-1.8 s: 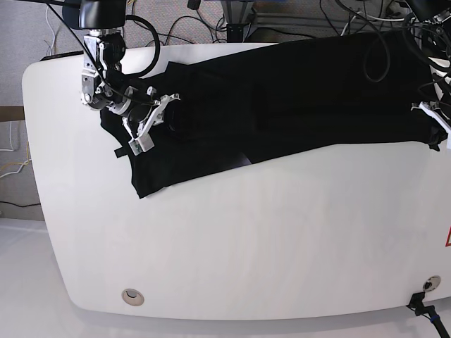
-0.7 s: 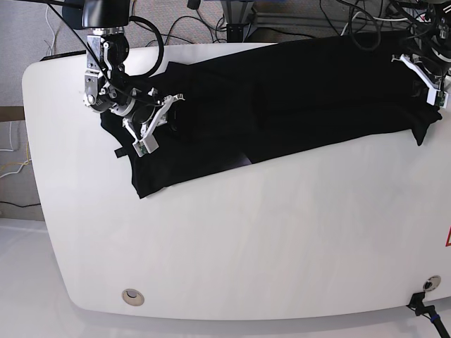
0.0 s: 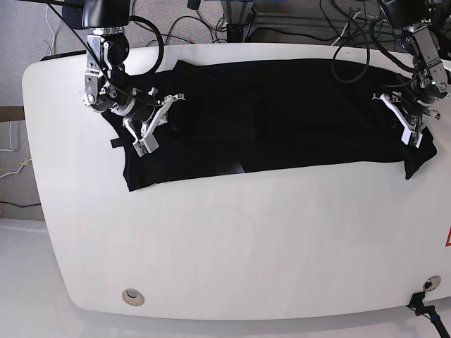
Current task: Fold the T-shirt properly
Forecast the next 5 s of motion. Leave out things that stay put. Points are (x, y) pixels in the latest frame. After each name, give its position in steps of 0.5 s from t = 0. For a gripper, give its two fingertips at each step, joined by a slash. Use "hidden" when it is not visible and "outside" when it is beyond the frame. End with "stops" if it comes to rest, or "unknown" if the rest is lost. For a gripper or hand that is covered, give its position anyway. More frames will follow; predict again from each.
black T-shirt with sun print: (269, 118) (272, 125) (272, 125) (272, 125) (272, 125) (272, 125) (271, 124) (269, 123) (264, 121) (260, 115) (260, 116)
robot's left gripper: (390, 130)/(390, 130) (414, 125)/(414, 125) (444, 187)/(421, 183) (414, 201)/(394, 199) (416, 197)/(396, 197) (406, 198)/(397, 198) (411, 193)/(411, 193) (416, 182)/(415, 181) (427, 157)/(426, 157) (427, 137)/(421, 136) outside

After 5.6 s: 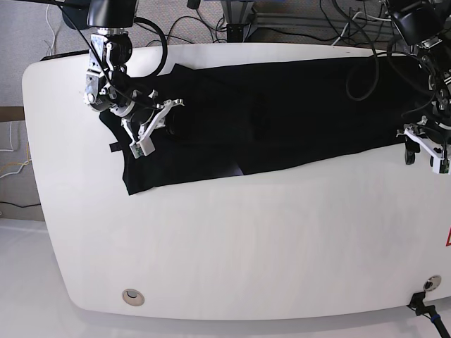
black T-shirt with sun print: (260, 116) (260, 116) (260, 116) (260, 116) (264, 123) (256, 134) (252, 139) (251, 140) (246, 141) (228, 142) (218, 144)
robot's left gripper: (432, 163)/(411, 161) (445, 113)/(424, 109) outside/(445, 161) (402, 132)/(388, 128) (397, 125)/(385, 121) (405, 148)/(387, 142) outside/(434, 145) (417, 137)/(398, 137) (403, 139)/(401, 139) (325, 155)/(323, 154) (260, 164)/(259, 163)
robot's right gripper: (180, 131)/(179, 131) (180, 133)/(179, 133) (180, 135)/(179, 135) (216, 145)/(215, 145) (207, 125)/(206, 125) (191, 138)/(190, 138) stops

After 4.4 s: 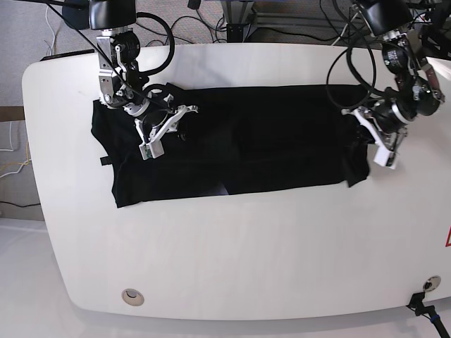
black T-shirt with sun print: (230, 142) (220, 144) (214, 144) (214, 144) (214, 144) (218, 145) (223, 146) (237, 146) (267, 145) (278, 146) (282, 147)
robot's left gripper: (351, 150)/(349, 149) (264, 171)/(262, 170) (243, 177)/(229, 167) (306, 169)/(291, 156) (308, 153)/(303, 149) (308, 153)/(304, 149) (308, 153)/(303, 149) (308, 153)/(303, 150) (307, 153)/(303, 150) (318, 172)/(314, 168) (432, 224)/(426, 223)
robot's right gripper: (190, 138)/(189, 138) (190, 138)/(189, 138) (190, 138)/(189, 138) (192, 140)/(189, 140) (131, 186)/(109, 180) (128, 163)/(110, 156) (155, 162)/(153, 161) (205, 177)/(202, 178) (294, 166)/(290, 168) (305, 169)/(287, 176) (327, 184)/(308, 192)

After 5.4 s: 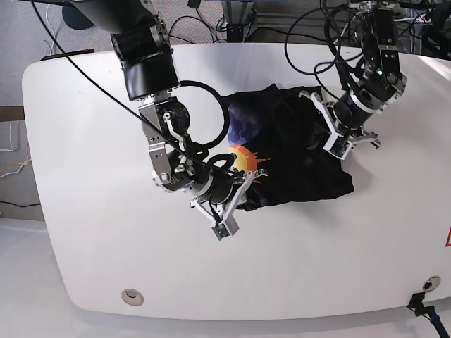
black T-shirt with sun print: (285, 148) (285, 148) (287, 147) (290, 146) (290, 148) (283, 156) (275, 157) (264, 161) (260, 161) stops
robot's left gripper: (316, 152)/(310, 148) (244, 124)/(239, 119) (299, 141)/(294, 138) (368, 163)/(362, 161) (308, 139)/(302, 137) (313, 174)/(308, 172) (326, 191)/(320, 189) (312, 164)/(307, 162) (320, 168)/(315, 166) (342, 181)/(336, 179) (361, 118)/(355, 117)
robot's right gripper: (255, 209)/(254, 209) (250, 200)/(249, 200) (250, 189)/(249, 189) (262, 212)/(261, 212) (260, 193)/(259, 193) (225, 159)/(225, 159) (235, 183)/(234, 184) (228, 175)/(228, 175) (213, 170)/(212, 171) (193, 177)/(192, 178) (174, 115)/(173, 115)

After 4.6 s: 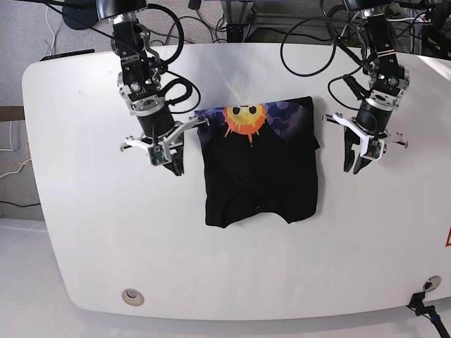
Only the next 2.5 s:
robot's left gripper: (352, 170)/(346, 168) (368, 104)/(362, 103) (380, 43)/(374, 42) outside (328, 1)/(323, 0) (304, 2)/(300, 2)
robot's right gripper: (181, 171)/(180, 171) (175, 94)/(175, 94) (176, 10)/(175, 11) outside outside outside

